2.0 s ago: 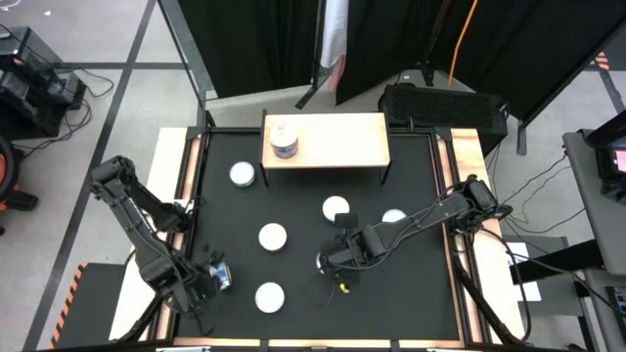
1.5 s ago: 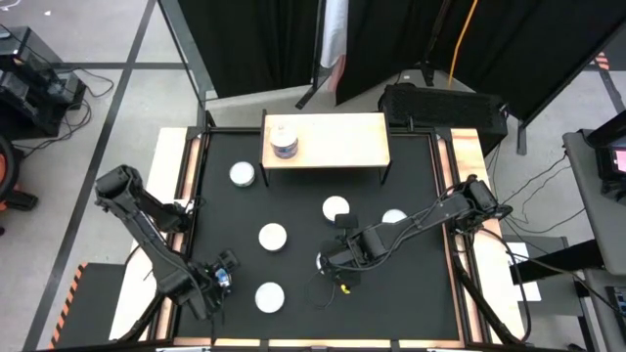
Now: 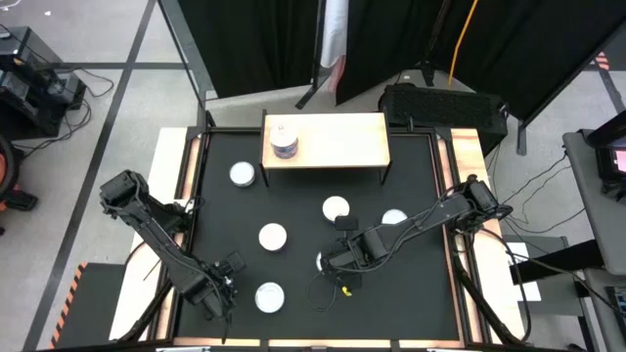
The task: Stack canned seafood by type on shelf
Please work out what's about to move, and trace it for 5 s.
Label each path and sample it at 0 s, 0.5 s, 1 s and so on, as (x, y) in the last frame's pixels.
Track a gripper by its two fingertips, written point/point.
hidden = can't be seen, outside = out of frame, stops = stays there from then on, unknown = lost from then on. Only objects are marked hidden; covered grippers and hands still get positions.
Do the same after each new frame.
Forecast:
blue-labelled seafood can: hidden hidden (254, 230) (227, 138) (200, 46) (261, 46) (275, 82) (279, 126) (283, 132) stops
left gripper: (231, 276)/(217, 281) (240, 251)/(231, 258) (248, 226)/(246, 235) (219, 141)/(218, 151) (190, 56)/(191, 67) (252, 48)/(248, 59) (269, 79)/(264, 88) (275, 119)/(271, 128) (279, 125)/(273, 133) stops
right gripper: (322, 255)/(326, 271) (324, 256)/(327, 272) (326, 257)/(329, 273) (322, 263)/(325, 278) (319, 268)/(322, 284) (326, 276)/(331, 292) (333, 285)/(336, 300) (339, 293)/(341, 309) stops

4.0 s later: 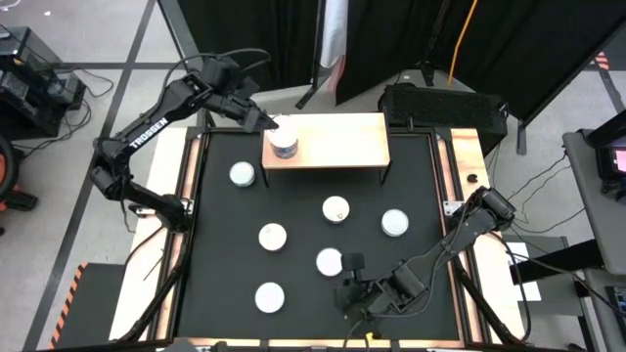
left gripper: (279, 125)/(273, 133) (279, 125)/(273, 133) (280, 124)/(273, 132) (277, 121)/(270, 129) (272, 113)/(264, 120) (252, 112)/(246, 124) (220, 128)/(218, 147) (229, 163)/(226, 181) (254, 182)/(254, 201) (262, 194)/(262, 212) (270, 206)/(270, 222)
right gripper: (335, 290)/(338, 306) (336, 291)/(339, 307) (336, 292)/(339, 308) (337, 292)/(340, 308) (337, 292)/(340, 307) (339, 276)/(343, 293) (341, 238)/(345, 257) (332, 210)/(332, 229) (338, 204)/(334, 224) stops

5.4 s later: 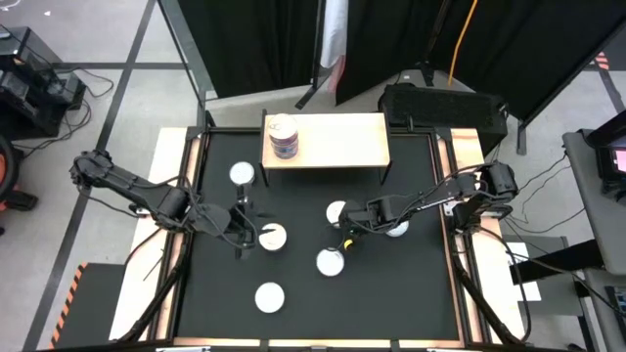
gold-lidded seafood can: (339, 214) (341, 215) (343, 217) (345, 220) (345, 221) (345, 221) (345, 221) (355, 224) (355, 238) (349, 245) (347, 248)
right gripper: (343, 205)/(337, 225) (344, 206)/(339, 225) (345, 206)/(340, 225) (347, 209)/(343, 228) (348, 211)/(345, 229) (349, 212)/(345, 230) (347, 213)/(345, 230) (352, 218)/(350, 231) (357, 232)/(352, 244) (346, 240)/(352, 250) (343, 242)/(352, 252)

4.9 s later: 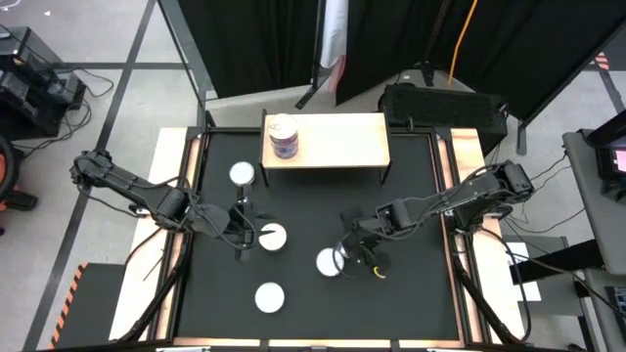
gold-lidded seafood can: (347, 248) (348, 247) (348, 247) (348, 248) (340, 246) (317, 233) (307, 214) (304, 208) (302, 204) stops
left gripper: (276, 217)/(276, 231) (276, 217)/(276, 231) (276, 217)/(276, 231) (276, 217)/(276, 231) (257, 228)/(267, 260) (269, 241)/(268, 262) (283, 233)/(278, 242) (289, 222)/(283, 230) (293, 213)/(288, 221) (298, 203)/(293, 212) (296, 204)/(291, 213)
right gripper: (343, 242)/(352, 252) (343, 242)/(353, 252) (343, 242)/(353, 252) (343, 242)/(353, 252) (337, 238)/(346, 249) (318, 221)/(320, 232) (310, 201)/(307, 211) (307, 195)/(303, 204) (305, 193)/(300, 201) (303, 190)/(297, 197) (306, 165)/(314, 175)

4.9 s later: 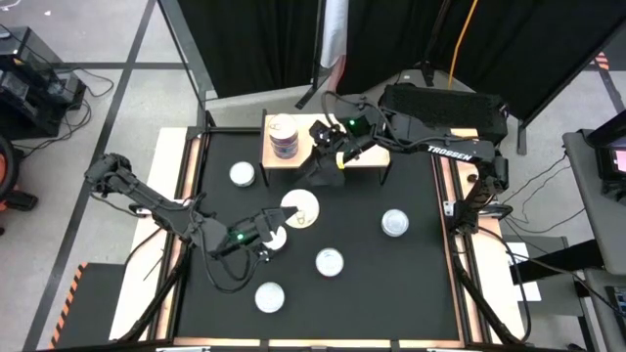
gold-lidded seafood can: (299, 208) (291, 188) (258, 116) (275, 109) (280, 117) stops
left gripper: (297, 208)/(292, 217) (289, 189)/(285, 198) (253, 117)/(253, 131) (273, 106)/(271, 119) (278, 113)/(275, 126) (278, 116)/(275, 128) (278, 111)/(275, 129) (282, 116)/(277, 130) stops
right gripper: (296, 173)/(308, 181) (345, 131)/(335, 153) (344, 177)/(338, 210) (333, 207)/(330, 234) stops

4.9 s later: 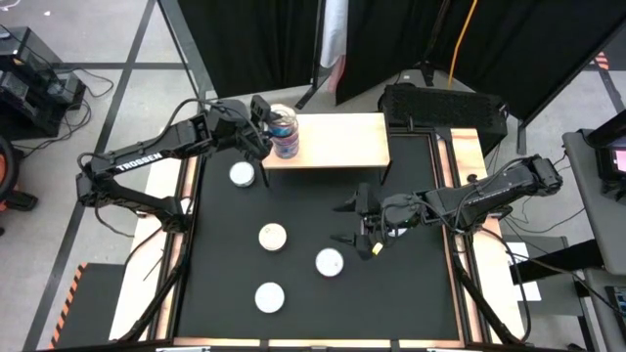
left gripper: (282, 115)/(278, 129) (280, 115)/(276, 129) (279, 115)/(275, 129) (281, 115)/(277, 132) (283, 116)/(278, 134) (268, 127)/(269, 151) (254, 192)/(253, 211) (255, 231)/(253, 248) (264, 236)/(261, 253) (268, 233)/(262, 246) (267, 235)/(258, 246)
right gripper: (332, 209)/(330, 237) (332, 209)/(330, 237) (332, 209)/(330, 237) (332, 209)/(330, 237) (332, 209)/(330, 237) (332, 209)/(330, 237) (334, 216)/(332, 243) (335, 225)/(332, 252) (334, 230)/(331, 258) stops

